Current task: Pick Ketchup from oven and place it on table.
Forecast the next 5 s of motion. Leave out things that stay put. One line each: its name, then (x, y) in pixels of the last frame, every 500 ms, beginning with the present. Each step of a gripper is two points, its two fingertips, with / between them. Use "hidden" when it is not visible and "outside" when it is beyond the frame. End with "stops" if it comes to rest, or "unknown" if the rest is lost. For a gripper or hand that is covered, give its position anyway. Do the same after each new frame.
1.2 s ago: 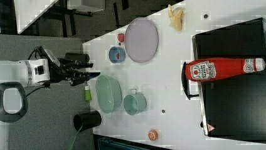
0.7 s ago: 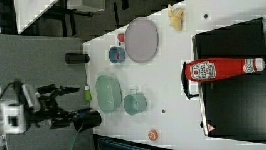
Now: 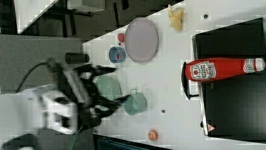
red plush ketchup bottle: (222, 69) (222, 69) (223, 69) (225, 69) (223, 67) (220, 63) (173, 62) (156, 67) (153, 73) (153, 79) (163, 77)
black robot gripper: (116, 69)/(130, 96) (155, 61)/(164, 90) (188, 56)/(193, 84) (200, 61)/(204, 84) (203, 60)/(205, 82) (199, 57)/(202, 79) (155, 60)/(158, 81) (140, 67)/(144, 85) (140, 75)/(145, 88) (142, 81)/(148, 91) (153, 81)/(158, 92)

